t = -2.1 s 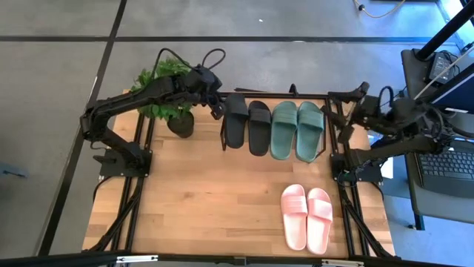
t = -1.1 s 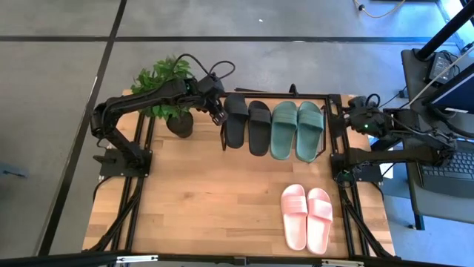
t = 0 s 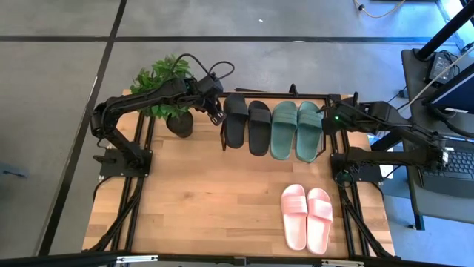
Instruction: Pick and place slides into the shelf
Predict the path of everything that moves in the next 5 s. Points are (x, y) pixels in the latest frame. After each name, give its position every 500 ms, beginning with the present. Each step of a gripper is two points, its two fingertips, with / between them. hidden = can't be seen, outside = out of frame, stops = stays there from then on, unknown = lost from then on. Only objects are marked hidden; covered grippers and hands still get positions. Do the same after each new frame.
robot's left gripper: (215, 105)/(219, 110) (215, 105)/(219, 110) (219, 104)/(223, 110) (217, 104)/(221, 109) (222, 105)/(226, 110) (219, 104)/(223, 109) (218, 99)/(222, 104) (226, 103)/(229, 109) (233, 101)/(235, 107) (243, 121)/(243, 129) (244, 126)/(244, 134)
robot's right gripper: (333, 121)/(346, 119) (326, 120)/(339, 119) (323, 119)/(335, 117) (323, 119)/(335, 118) (323, 120)/(335, 118) (323, 120)/(335, 119) (323, 120)/(335, 119) (323, 120)/(335, 119) (324, 120)/(336, 118) (328, 108)/(340, 106) (313, 107)/(321, 100)

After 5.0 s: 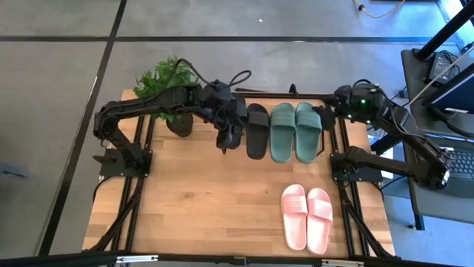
robot's left gripper: (244, 126)/(244, 134) (245, 144)/(243, 151) (233, 139)/(231, 148) (229, 144)/(227, 152) (226, 145)/(224, 153) (228, 145)/(226, 152) (228, 143)/(226, 150) stops

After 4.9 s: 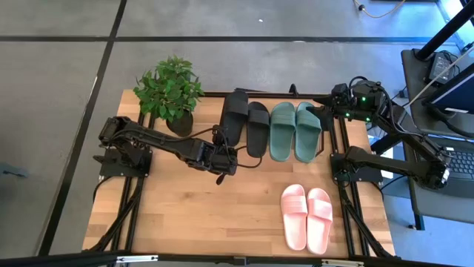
robot's left gripper: (228, 140)/(227, 147) (228, 141)/(227, 148) (228, 145)/(227, 147) (227, 148)/(227, 148) (229, 147)/(228, 150) (231, 147)/(230, 150) (232, 139)/(232, 143) (239, 105)/(240, 109) (240, 107)/(240, 110) (239, 114)/(240, 117) (240, 115)/(241, 118)

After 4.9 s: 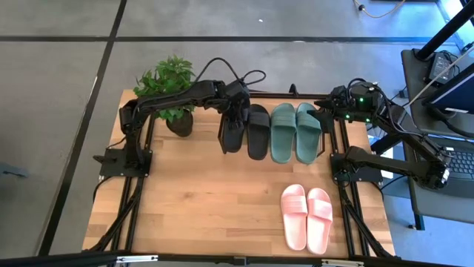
robot's left gripper: (239, 115)/(240, 118) (240, 116)/(240, 119) (237, 106)/(238, 109) (228, 105)/(229, 108) (230, 112)/(231, 115) (233, 110)/(234, 113) (229, 102)/(230, 106) (219, 113)/(220, 118) (199, 138)/(199, 143) (190, 147)/(191, 151) (185, 142)/(187, 146)
robot's right gripper: (307, 111)/(313, 103) (307, 111)/(313, 103) (307, 111)/(313, 103) (307, 111)/(313, 103) (307, 111)/(313, 103) (307, 111)/(313, 103) (307, 111)/(313, 103) (309, 113)/(313, 100) (291, 130)/(293, 114) (294, 165)/(296, 151) (305, 197)/(309, 182)

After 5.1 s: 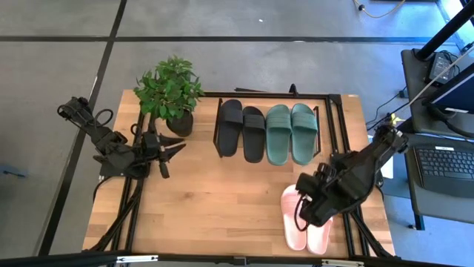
pink slide: (294, 217) (294, 217) (294, 216) (295, 215) (295, 214) (295, 213) (286, 198) (272, 188) (271, 184) stops
robot's right gripper: (304, 200)/(309, 186) (301, 210)/(304, 195) (298, 219)/(299, 206) (296, 216)/(298, 204) (299, 206)/(300, 202) (301, 201)/(301, 201) (289, 182)/(289, 182) (276, 174)/(276, 174) (274, 174)/(275, 171) (275, 176)/(277, 168) (278, 177)/(280, 169)

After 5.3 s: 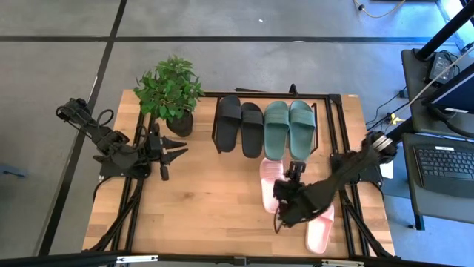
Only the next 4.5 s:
pink slide: (272, 184) (272, 184) (272, 184) (271, 178) (270, 172) (270, 164) (270, 155) (270, 146) stops
robot's right gripper: (281, 184)/(283, 174) (284, 224)/(282, 213) (283, 234)/(280, 224) (283, 228)/(280, 218) (274, 215)/(272, 205) (268, 189)/(268, 180) (270, 178)/(270, 169) (267, 187)/(267, 178) (286, 205)/(286, 195) (316, 223)/(318, 212)

